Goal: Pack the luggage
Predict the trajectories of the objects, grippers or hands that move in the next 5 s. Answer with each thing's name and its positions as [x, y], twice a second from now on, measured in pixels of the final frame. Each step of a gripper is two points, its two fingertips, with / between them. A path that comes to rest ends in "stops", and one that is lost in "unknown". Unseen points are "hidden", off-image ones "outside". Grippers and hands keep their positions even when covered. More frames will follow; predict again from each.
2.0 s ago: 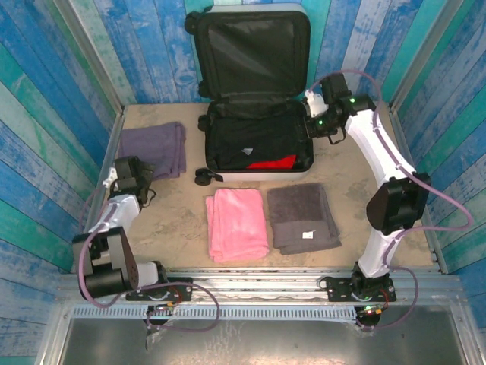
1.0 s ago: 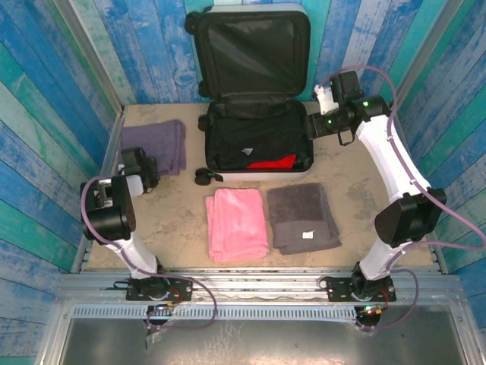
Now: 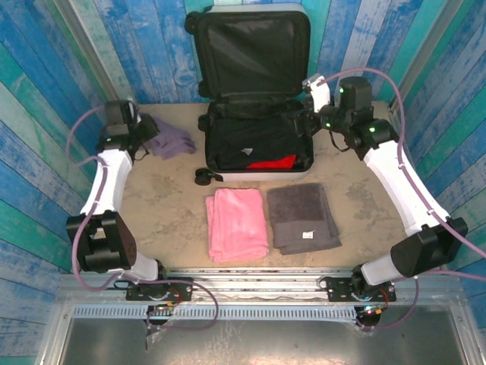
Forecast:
purple folded garment: [164, 137] [199, 127] [234, 118] [234, 113] [233, 108] [234, 102] [237, 99] [247, 103] [255, 112] [256, 122] [257, 132]
robot's left gripper: [151, 125]/[153, 123] [182, 88]/[185, 89] [218, 105]/[220, 108] [218, 101]/[219, 105] [219, 99]/[220, 103] [218, 94]/[219, 99] [219, 90]/[221, 95] [221, 95]/[223, 99] [226, 110]/[228, 111] [228, 121]/[230, 121] [211, 123]/[231, 124]
robot's right gripper: [283, 116]/[302, 102] [268, 112]/[283, 95] [273, 108]/[276, 105] [274, 113]/[271, 117] [269, 102]/[261, 112] [261, 103]/[250, 111] [259, 91]/[254, 94] [275, 84]/[275, 84] [281, 109]/[282, 109] [279, 116]/[280, 116] [289, 122]/[305, 124]

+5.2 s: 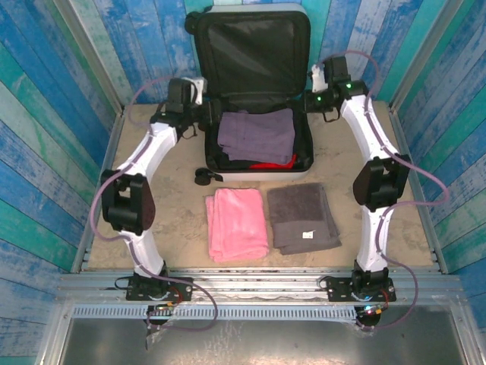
pink towel: [237, 224] [237, 224] [237, 224] [237, 224] [237, 224] [237, 224] [237, 224] [237, 224] [239, 225] [237, 167] [238, 147]
robot's left gripper: [202, 107]/[224, 107] [221, 119]/[233, 117] [242, 145]/[242, 145] [214, 120]/[238, 119] [184, 185]/[209, 180] [199, 220]/[221, 213] [207, 223]/[228, 214] [214, 217]/[230, 210] [227, 217]/[227, 216] [236, 150]/[238, 150] [236, 127]/[237, 127]
robot's right gripper: [297, 106]/[305, 106] [283, 126]/[285, 126] [283, 140]/[288, 139] [290, 105]/[311, 104] [275, 176]/[295, 172] [250, 223]/[269, 219] [247, 221]/[266, 216] [244, 217]/[261, 213] [247, 214]/[250, 213] [241, 158]/[243, 157] [250, 128]/[252, 127]

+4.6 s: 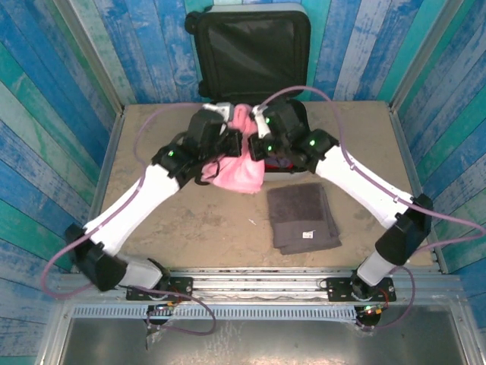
pink towel: [236, 153] [238, 146] [240, 139] [241, 135] stops
robot's left gripper: [241, 137]/[242, 137] [234, 127]/[235, 127] [235, 126]/[236, 126] [219, 125]/[234, 122] [222, 94]/[227, 93] [236, 132]/[236, 132] [230, 130]/[241, 128] [204, 110]/[227, 109] [233, 212]/[253, 213] [264, 230]/[282, 224] [281, 230]/[292, 222]
robot's right gripper: [245, 145]/[247, 144] [250, 127]/[251, 127] [252, 125]/[258, 124] [259, 118]/[275, 116] [263, 104]/[269, 104] [252, 128]/[257, 128] [252, 127]/[264, 125] [283, 111]/[305, 106] [321, 174]/[345, 175] [311, 198]/[332, 202] [305, 201]/[320, 204]

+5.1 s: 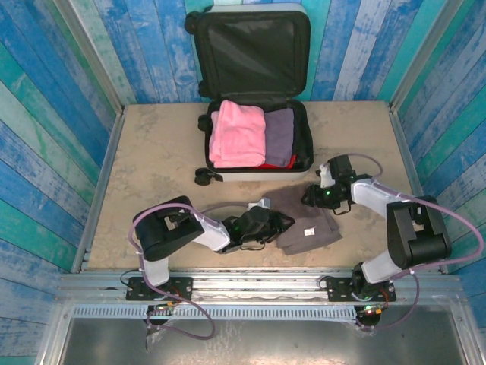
gray towel: [301, 219] [290, 185] [279, 151] [273, 133] [272, 134] [272, 135] [269, 140] [268, 138] stops
robot's left gripper: [284, 229]/[293, 222] [304, 211]/[308, 211] [279, 126]/[283, 127] [264, 133]/[267, 133] [248, 129]/[265, 131] [262, 94]/[264, 94] [258, 140]/[258, 140] [258, 136]/[258, 136] [247, 119]/[247, 119] [248, 132]/[248, 132] [240, 128]/[240, 128]
robot's right gripper: [302, 201]/[316, 203] [307, 187]/[309, 187] [289, 117]/[291, 117] [278, 125]/[280, 126] [281, 114]/[294, 116] [286, 98]/[288, 98] [279, 131]/[279, 131] [277, 125]/[281, 125] [287, 114]/[292, 114] [272, 156]/[274, 156] [272, 132]/[283, 132]

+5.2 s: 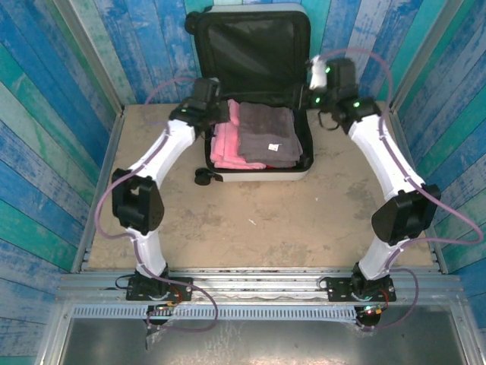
white hard-shell suitcase: [253, 93] [253, 93] [253, 93] [253, 93] [253, 94] [254, 107] [254, 132] [254, 132] [254, 132] [254, 133] [251, 151]
robot's left gripper: [222, 111]/[223, 111] [224, 185]/[239, 196] [236, 199]/[248, 209] [248, 192]/[258, 197] [256, 182]/[264, 185] [258, 174]/[264, 176] [306, 241]/[315, 258] [181, 118]/[208, 111] [171, 160]/[185, 149] [194, 160]/[205, 153] [218, 204]/[230, 200]
robot's right gripper: [285, 93]/[299, 93] [301, 51]/[320, 44] [302, 42]/[317, 37] [302, 49]/[312, 46] [307, 48]/[307, 47] [303, 83]/[319, 78] [339, 173]/[357, 180] [332, 135]/[340, 140] [319, 127]/[324, 131] [303, 125]/[307, 128] [293, 127]/[298, 129]

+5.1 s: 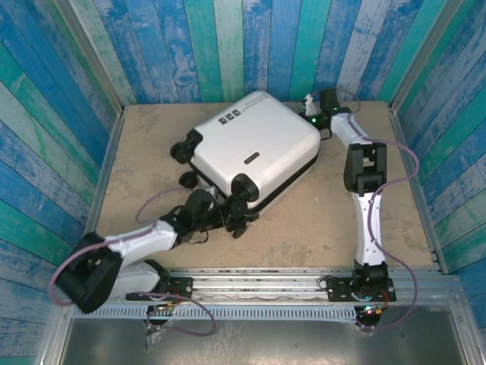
white hard-shell suitcase: [250, 156] [245, 160] [245, 160] [245, 160] [244, 156] [254, 148] [257, 145] stops
robot's left gripper: [222, 215]/[234, 212] [206, 200]/[223, 200] [145, 127]/[176, 125] [157, 137]/[170, 130] [180, 168]/[191, 161] [195, 168]/[210, 162] [191, 191]/[209, 189] [206, 205]/[219, 208] [212, 203]/[225, 210] [218, 193]/[230, 202] [224, 194]/[228, 196]
robot's right gripper: [285, 128]/[290, 130] [317, 118]/[326, 123] [329, 158]/[337, 162] [308, 173]/[314, 176] [294, 157]/[300, 161] [305, 125]/[315, 131] [312, 140]/[334, 142] [237, 190]/[260, 182] [223, 191]/[245, 183] [226, 190]/[241, 185] [228, 189]/[240, 186]

